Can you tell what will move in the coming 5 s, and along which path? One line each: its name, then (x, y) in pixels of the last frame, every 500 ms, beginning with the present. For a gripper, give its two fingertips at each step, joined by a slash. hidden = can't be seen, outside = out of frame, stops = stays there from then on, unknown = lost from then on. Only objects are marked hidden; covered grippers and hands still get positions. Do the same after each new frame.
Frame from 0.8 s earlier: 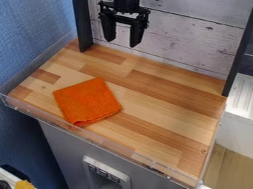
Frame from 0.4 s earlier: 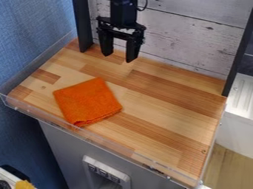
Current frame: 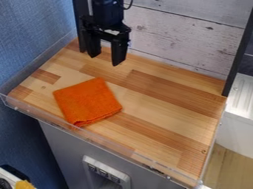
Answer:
black robot gripper: (94, 56)/(116, 65) (80, 59)/(100, 70) (75, 69)/(85, 74) (78, 81)/(82, 82) (83, 91)/(87, 93) (88, 98)/(91, 100) (87, 93)/(100, 98) (82, 89)/(101, 98) (81, 91)/(97, 97) (81, 96)/(90, 99) (82, 100)/(86, 101)

